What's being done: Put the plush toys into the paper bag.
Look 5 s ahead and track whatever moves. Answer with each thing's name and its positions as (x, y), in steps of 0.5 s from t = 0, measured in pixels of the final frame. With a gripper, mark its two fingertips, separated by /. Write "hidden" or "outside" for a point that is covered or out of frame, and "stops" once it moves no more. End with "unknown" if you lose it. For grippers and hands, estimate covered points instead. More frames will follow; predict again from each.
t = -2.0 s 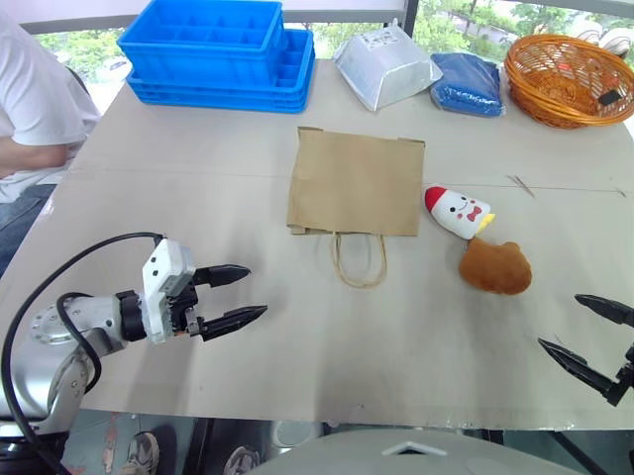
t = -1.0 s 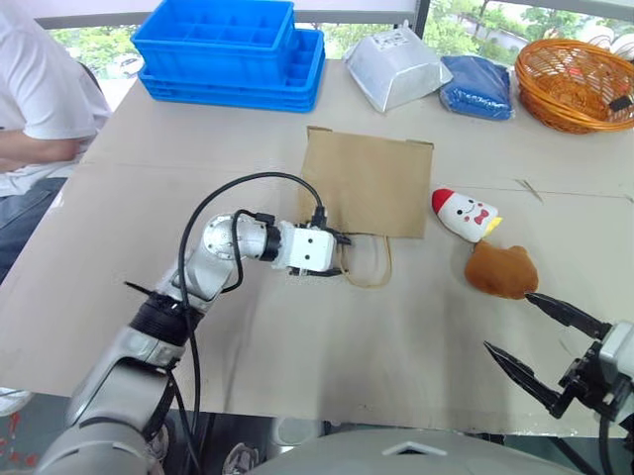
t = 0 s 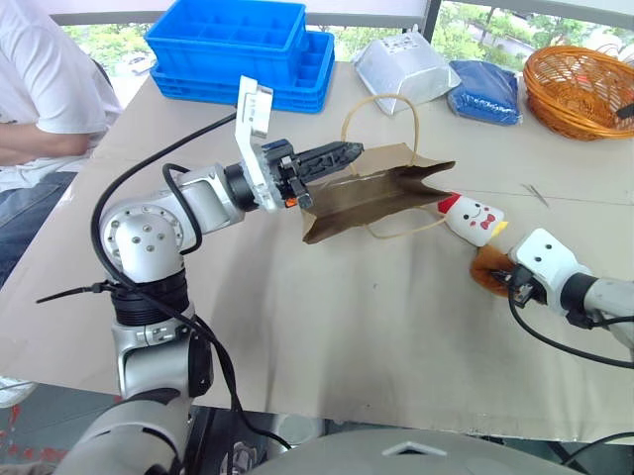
brown paper bag: (372, 190) (380, 190) (398, 188) (386, 185) (382, 189) (378, 192) (375, 191) (373, 186) (374, 178) stops
brown bear plush toy: (503, 272) (458, 249) (446, 254) (492, 174) (448, 188) (404, 201) (382, 203) (382, 197) (366, 180) (358, 176) (360, 176)
white and red rocket plush toy: (472, 219) (469, 217) (488, 226) (478, 224) hidden hidden (485, 222) (485, 222) (489, 227) (485, 222) (480, 202)
left gripper: (361, 146)/(364, 149) (375, 155)/(378, 158) (376, 148)/(379, 151) (384, 153)/(387, 156) (383, 154)/(386, 157) (382, 154)/(385, 157) (376, 148)/(379, 151) (363, 134)/(366, 137) (355, 129)/(358, 132) stops
right gripper: (498, 265)/(490, 274) (459, 230)/(449, 246) (443, 244)/(434, 253) (498, 165)/(493, 175) (449, 175)/(444, 182) (400, 184)/(395, 189) (387, 188)/(376, 199) (410, 192)/(384, 220) (450, 166)/(426, 204) (478, 193)/(452, 226) (477, 193)/(463, 209)

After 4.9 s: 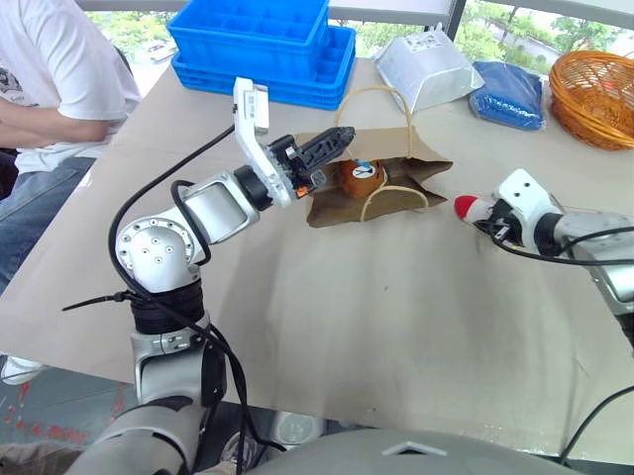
brown paper bag: (372, 175) (369, 178) (374, 179) (376, 182) (371, 181) (367, 180) (363, 175) (347, 186) (382, 216) (379, 219) (378, 220)
brown bear plush toy: (361, 175) (358, 177) (359, 176) (361, 178) (357, 173) (354, 168) (352, 167) hidden (386, 234) hidden hidden
white and red rocket plush toy: (489, 218) (443, 142) (390, 205) (359, 199) (350, 197) (341, 196) (338, 189) (331, 194) (352, 236) (352, 226) (352, 224)
left gripper: (352, 129)/(355, 132) (360, 133)/(363, 136) (359, 122)/(362, 125) (360, 126)/(363, 129) (352, 121)/(355, 124) (345, 116)/(348, 119) (340, 114)/(343, 117) (322, 74)/(325, 78) (349, 113)/(352, 117) (304, 144)/(316, 158) (290, 192)/(298, 223)
right gripper: (485, 208)/(473, 224) (442, 136)/(424, 150) (394, 198)/(383, 214) (357, 197)/(348, 216) (392, 201)/(377, 236) (428, 206)/(407, 255) (398, 197)/(395, 206) (410, 108)/(405, 119) (417, 160)/(414, 168) stops

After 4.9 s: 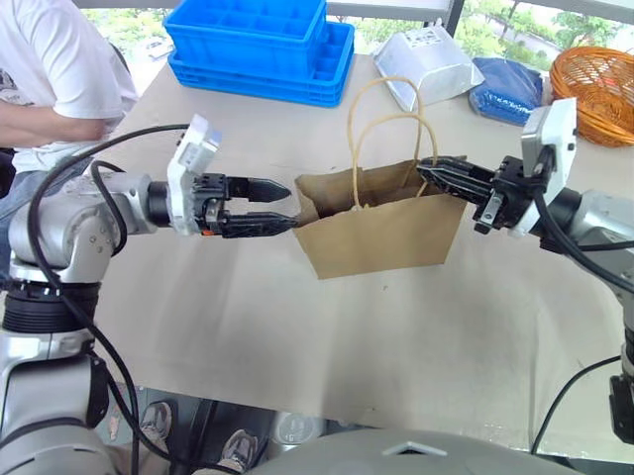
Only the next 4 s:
brown paper bag: (378, 220) (378, 220) (378, 220) (380, 220) (379, 218) (383, 218) (388, 219) (381, 231) (371, 237)
left gripper: (292, 193)/(299, 223) (283, 189)/(295, 227) (280, 199)/(293, 239) (301, 192)/(312, 232) (317, 190)/(331, 233) (326, 197)/(338, 230) (331, 209)/(337, 224) (325, 222)/(329, 229) (310, 216)/(317, 238)
right gripper: (420, 160)/(416, 167) (422, 162)/(418, 169) (424, 163)/(420, 170) (423, 168)/(419, 175) (420, 173)/(416, 179) (463, 168)/(440, 205) (497, 212)/(464, 270) (503, 261)/(472, 317) (506, 269)/(475, 324)

